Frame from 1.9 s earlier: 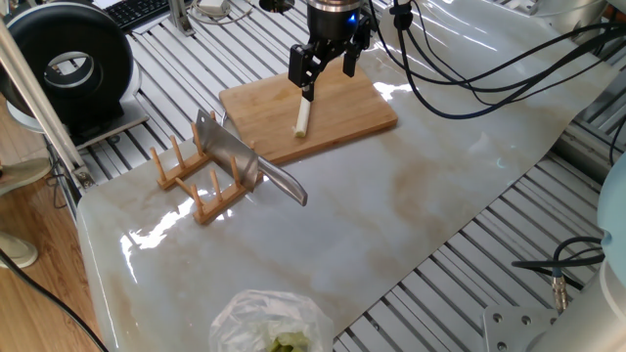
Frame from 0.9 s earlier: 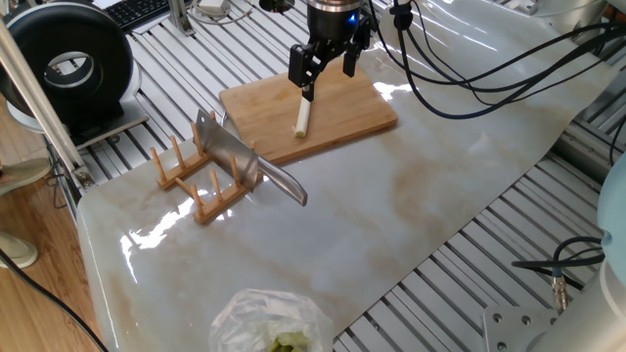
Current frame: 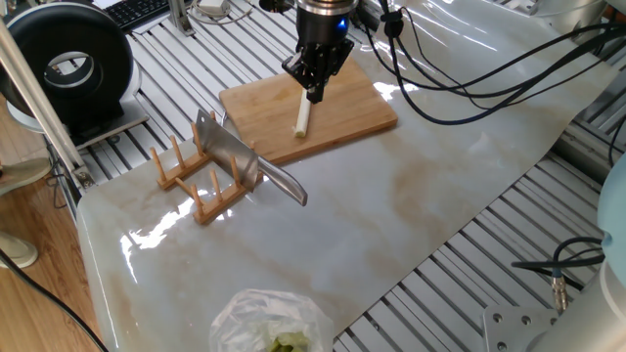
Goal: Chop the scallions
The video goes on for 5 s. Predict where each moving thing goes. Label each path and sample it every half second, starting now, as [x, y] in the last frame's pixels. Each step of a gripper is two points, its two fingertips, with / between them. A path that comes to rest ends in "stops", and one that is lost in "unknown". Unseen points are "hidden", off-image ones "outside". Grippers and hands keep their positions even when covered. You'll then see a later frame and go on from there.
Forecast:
gripper: [313, 101]/[314, 100] [306, 107]/[306, 107] [302, 118]/[303, 118] [302, 122]/[302, 121] [299, 125]/[300, 125] [297, 130]/[298, 130] [293, 127]/[293, 127] [279, 118]/[280, 118] [262, 111]/[263, 110] [251, 111]/[251, 111] [240, 110]/[243, 109]

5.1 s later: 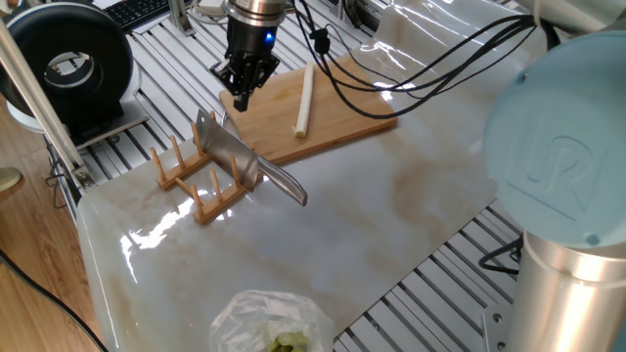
gripper: [236, 110]/[241, 109] [230, 118]/[245, 113] [230, 122]/[245, 117] [228, 126]/[242, 121] [229, 128]/[242, 124] [227, 140]/[240, 136] [226, 149]/[239, 144] [225, 153]/[238, 149] stops

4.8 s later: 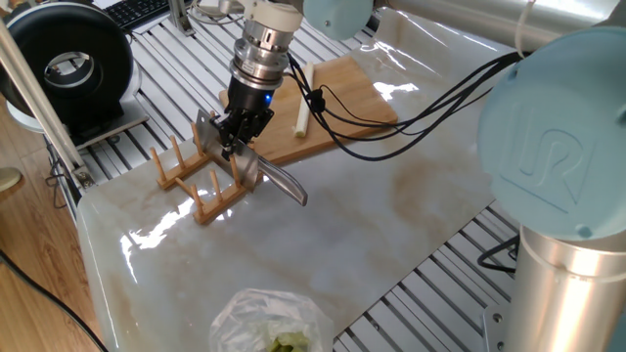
steel cleaver: [244, 159] [244, 159] [244, 159] [244, 159] [244, 159] [244, 159] [243, 160] [243, 160] [242, 156] [242, 151] [243, 145]
gripper: [225, 157]/[237, 154] [225, 158]/[237, 155] [225, 158]/[235, 155] [226, 158]/[235, 155] [226, 157]/[235, 155] [227, 156]/[235, 154] [229, 156]/[233, 155] [232, 156]/[232, 155] [230, 153]/[231, 153] [230, 147]/[231, 147] [232, 143]/[232, 143]

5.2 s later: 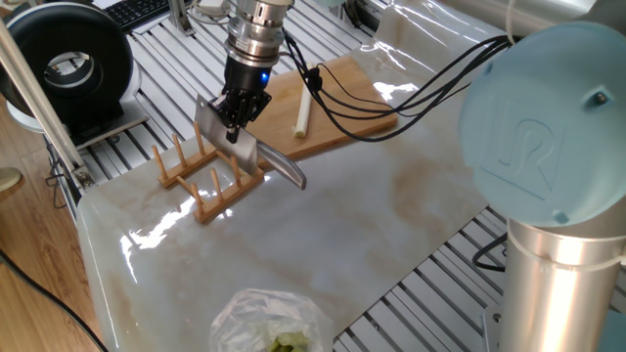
steel cleaver: [243, 143] [242, 138] [242, 133] [242, 127] [246, 120] [251, 108] [257, 90] [264, 79] [273, 75] [290, 67] [304, 65]
gripper: [231, 140]/[232, 140] [230, 134]/[231, 134] [230, 129]/[231, 129] [231, 124]/[231, 124] [235, 117]/[236, 116] [238, 104]/[239, 104] [243, 85]/[243, 85] [252, 80]/[252, 79] [260, 79]/[260, 78] [277, 68]/[278, 68] [295, 64]/[295, 64]

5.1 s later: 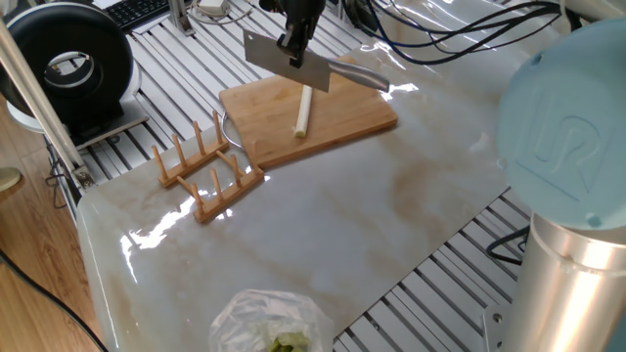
steel cleaver: [307, 65] [311, 65] [311, 63] [312, 66] [317, 76] [320, 82] [321, 88] [320, 90] [319, 89] [315, 89] [311, 90]
gripper: [295, 66]/[295, 65] [299, 65]/[299, 64] [298, 64]/[299, 64] [300, 69]/[300, 69] [307, 81]/[307, 81] [311, 86]/[311, 86] [311, 93]/[311, 92] [310, 94]/[310, 94] [307, 92]/[307, 92] [302, 92]/[302, 92] [298, 93]/[298, 92]

